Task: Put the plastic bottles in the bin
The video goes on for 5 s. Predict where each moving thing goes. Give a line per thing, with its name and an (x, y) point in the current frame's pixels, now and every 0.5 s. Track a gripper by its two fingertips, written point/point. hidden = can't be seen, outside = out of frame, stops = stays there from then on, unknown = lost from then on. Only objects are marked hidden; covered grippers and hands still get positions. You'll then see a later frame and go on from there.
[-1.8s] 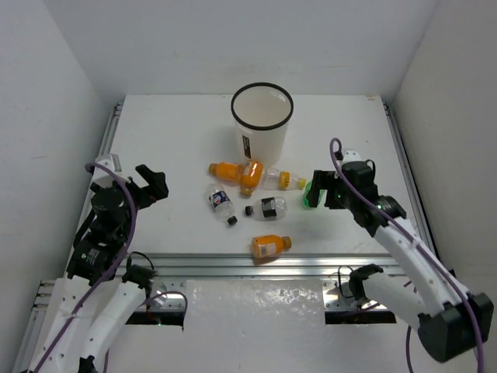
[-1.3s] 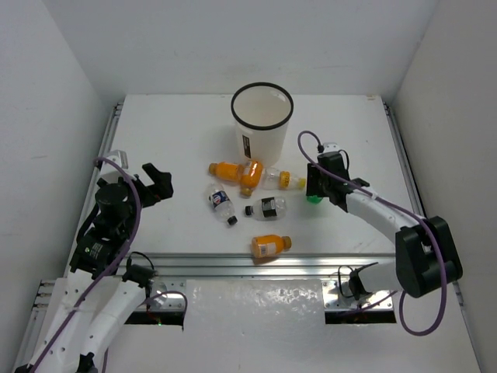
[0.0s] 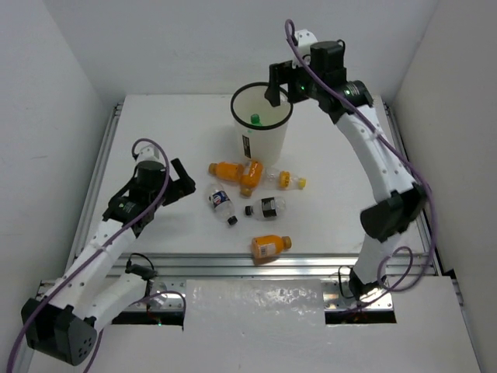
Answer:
clear bottle with blue label: (221, 204) (220, 198) (218, 191) (213, 166) hidden (262, 128) (262, 128) (262, 128) (262, 128) (262, 128) hidden
orange bottle: (228, 171) (228, 171) (228, 171) hidden (228, 171) (228, 171) (228, 171) (227, 172) (220, 157) (236, 92) (259, 110)
robot's left gripper: (168, 192)/(193, 182) (139, 188)/(165, 173) (135, 187)/(161, 173) (139, 186)/(165, 173) (152, 184)/(179, 176) (165, 188)/(190, 177) (198, 193)/(211, 172) (218, 178)/(228, 155) (219, 180)/(225, 167) (227, 91)/(241, 83) (248, 89)/(271, 85)
robot's right gripper: (265, 94)/(292, 86) (228, 212)/(248, 194) (218, 213)/(230, 202) (213, 181)/(225, 172) (238, 98)/(255, 90) (253, 113)/(280, 103) (283, 180)/(309, 172) (283, 195)/(308, 187) (284, 196)/(308, 187) (294, 199)/(320, 194) (295, 195)/(321, 191)

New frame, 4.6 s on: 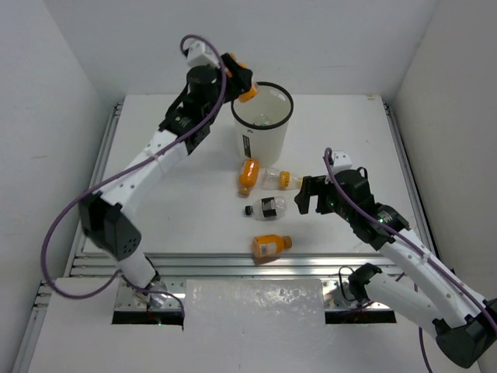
orange bottle: (241, 80) (262, 114) (262, 121) stops
clear bottle with yellow cap: (283, 180) (283, 180) (283, 180) (288, 176) (282, 178) (271, 182) (272, 148) (265, 127) stops
orange bottle: (270, 246) (270, 246) (270, 246) (270, 246) (270, 246) (270, 246) (270, 246) (270, 246) (270, 246) (270, 242) (263, 228)
robot's left gripper: (233, 78)/(248, 72) (246, 90)/(272, 86) (195, 129)/(224, 126) (169, 180)/(198, 179) (217, 174)/(238, 178) (274, 168)/(288, 176) (265, 116)/(280, 117) (249, 80)/(276, 78) (200, 123)/(229, 119) (184, 178)/(212, 176) (208, 206)/(229, 207)
robot's right gripper: (296, 198)/(323, 194) (292, 194)/(317, 188) (282, 183)/(300, 167) (294, 182)/(300, 175) (297, 172)/(306, 168) (270, 198)/(273, 193) (287, 187)/(307, 184) (291, 208)/(312, 208) (269, 245)/(281, 223) (271, 250)/(274, 228) (262, 236)/(268, 221)

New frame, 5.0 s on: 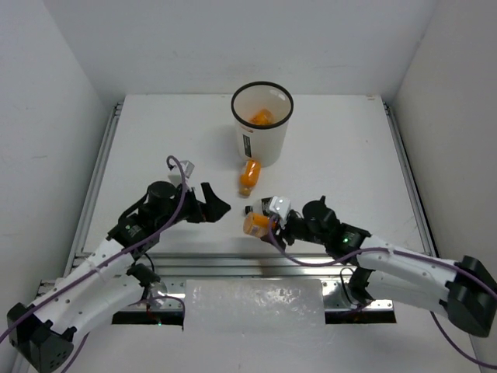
orange bottle: (262, 227) (260, 205) (265, 192) (255, 104) (252, 110) stops
clear bottle with black label: (266, 208) (266, 208) (266, 208) (266, 208) (266, 208) (272, 210) (276, 208) (274, 203) (269, 189) (252, 92) (273, 110)
robot's left gripper: (208, 206)/(230, 207) (249, 201)/(260, 209) (258, 180)/(267, 183) (241, 78)/(257, 75) (234, 88)/(262, 84) (192, 140)/(220, 138) (204, 168)/(228, 170) (267, 202)/(282, 215) (276, 196)/(283, 201) (244, 76)/(256, 74) (251, 85)/(279, 84)
robot's right gripper: (262, 236)/(268, 220) (256, 218)/(265, 205) (261, 212)/(278, 194) (298, 202)/(323, 203) (269, 205)/(291, 219) (260, 202)/(276, 221) (285, 203)/(296, 211) (268, 216)/(277, 203) (265, 220)/(279, 195) (305, 205)/(332, 206) (288, 211)/(314, 209)

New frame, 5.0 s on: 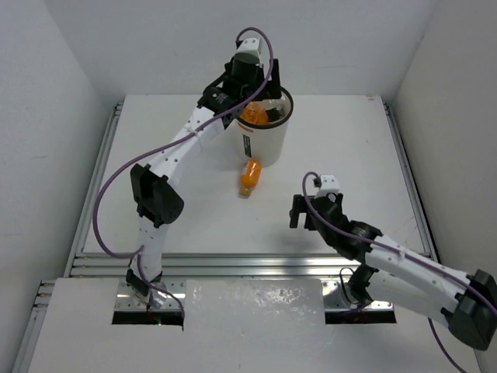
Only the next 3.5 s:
orange bottle: (251, 177) (251, 177) (252, 190) (257, 201) (261, 185) (265, 145) (268, 117) (268, 117)
robot's left gripper: (251, 85)/(280, 84) (175, 124)/(205, 117) (175, 176)/(203, 174) (238, 192)/(255, 198) (257, 165)/(271, 168) (249, 79)/(267, 76) (218, 103)/(248, 99) (142, 183)/(172, 174)
robot's right gripper: (291, 212)/(317, 211) (243, 184)/(268, 185) (247, 194)/(259, 193) (246, 218)/(253, 207) (260, 204)/(282, 190) (299, 209)/(327, 208) (312, 201)/(343, 200) (329, 202)/(361, 199)

